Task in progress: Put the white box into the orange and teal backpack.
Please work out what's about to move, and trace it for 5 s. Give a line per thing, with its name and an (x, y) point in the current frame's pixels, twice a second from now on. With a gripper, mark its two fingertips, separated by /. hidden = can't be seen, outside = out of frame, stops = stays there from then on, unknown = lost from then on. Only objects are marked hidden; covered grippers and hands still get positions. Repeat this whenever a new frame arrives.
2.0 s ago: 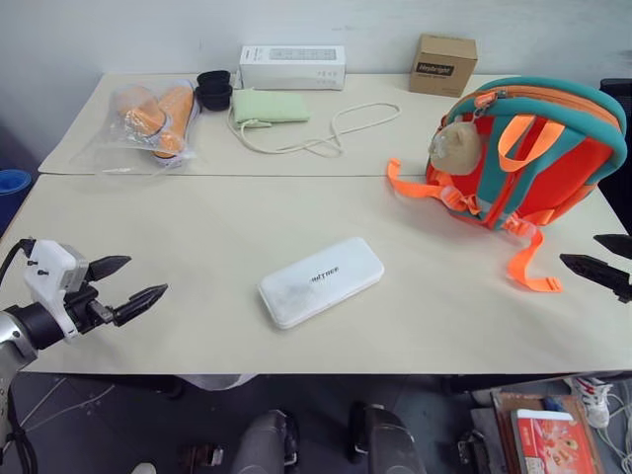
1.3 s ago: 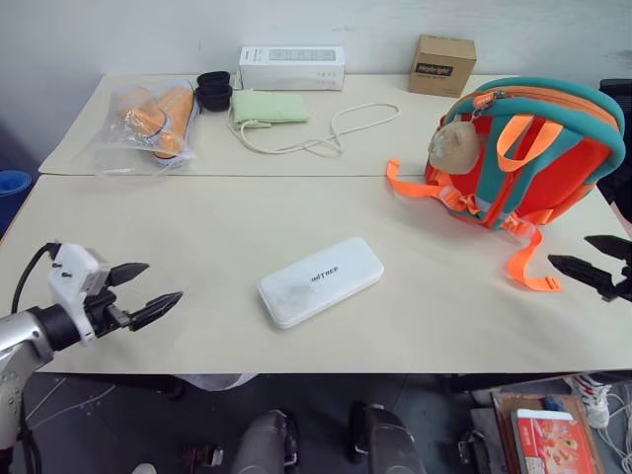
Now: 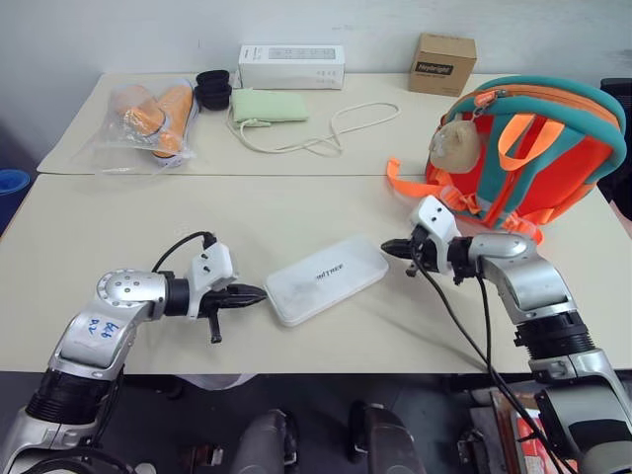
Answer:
white flat box: (327, 280) (331, 276) (331, 277) (333, 276) (333, 272) (334, 253) (320, 193) (291, 177) (281, 179) (261, 143) (308, 130)
orange and teal backpack: (526, 152) (521, 151) (524, 152) (527, 154) (531, 155) (525, 153) (520, 151) (517, 148) (507, 141) (492, 168) (472, 212)
beige plush zipper charm: (455, 148) (450, 146) (453, 147) (457, 149) (461, 150) (454, 149) (450, 147) (447, 142) (440, 130) (414, 169) (409, 220)
left gripper: (265, 291)/(267, 295) (266, 270)/(268, 274) (265, 274)/(271, 273) (267, 278)/(278, 272) (293, 276)/(305, 267) (300, 259)/(308, 250) (278, 205)/(285, 197) (254, 195)/(260, 184) (248, 195)/(254, 185) (231, 165)/(236, 154) (264, 153)/(270, 147)
right gripper: (383, 244)/(381, 247) (392, 270)/(390, 273) (392, 270)/(390, 273) (394, 270)/(392, 273) (394, 269)/(392, 272) (414, 263)/(409, 268) (511, 234)/(489, 252) (526, 186)/(500, 193) (460, 181)/(452, 171) (438, 211)/(428, 213) (456, 254)/(451, 267)

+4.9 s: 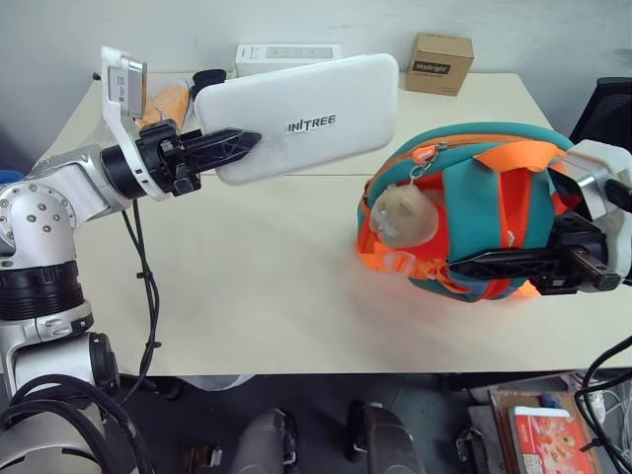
white flat box: (299, 118) (345, 175) (357, 172) (380, 184) (449, 213) hidden hidden hidden hidden hidden hidden
orange and teal backpack: (471, 210) (475, 221) (482, 223) (480, 223) (468, 228) (466, 229) (470, 222) (470, 224) stops
beige plush zipper charm: (405, 215) (426, 241) (431, 240) (421, 237) (397, 241) (386, 234) (385, 224) (401, 231) (405, 232) (409, 229) (412, 226)
left gripper: (256, 146)/(262, 136) (296, 180)/(301, 192) (311, 161)/(310, 190) (336, 168)/(335, 197) (423, 197)/(418, 222) (369, 173)/(367, 223) (372, 190)/(367, 250) (391, 215)/(387, 262) (385, 228)/(387, 238) (399, 219)/(403, 251) (414, 209)/(419, 263)
right gripper: (454, 253)/(448, 266) (463, 259)/(459, 273) (472, 260)/(468, 274) (468, 255)/(464, 269) (434, 260)/(429, 274) (422, 269)/(415, 282) (420, 260)/(413, 272) stops

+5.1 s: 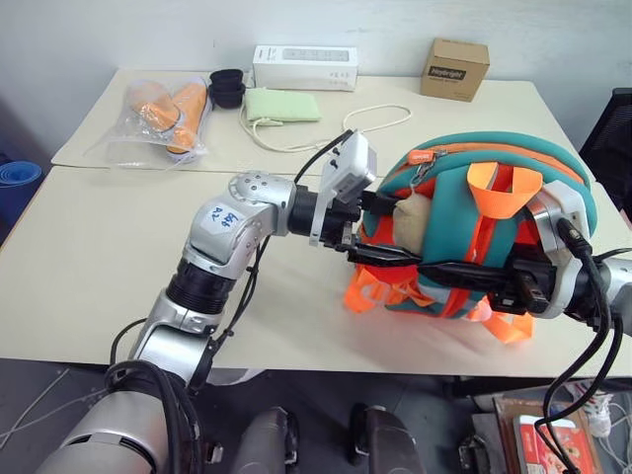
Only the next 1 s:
orange and teal backpack: (477, 224) (472, 226) (449, 223)
beige plush zipper charm: (415, 225) (395, 214) (305, 217)
left gripper: (417, 209)/(423, 260) (383, 206)/(383, 228) (297, 210)/(294, 227)
right gripper: (424, 257)/(417, 269) (427, 264)/(420, 276) (436, 269)/(429, 279)

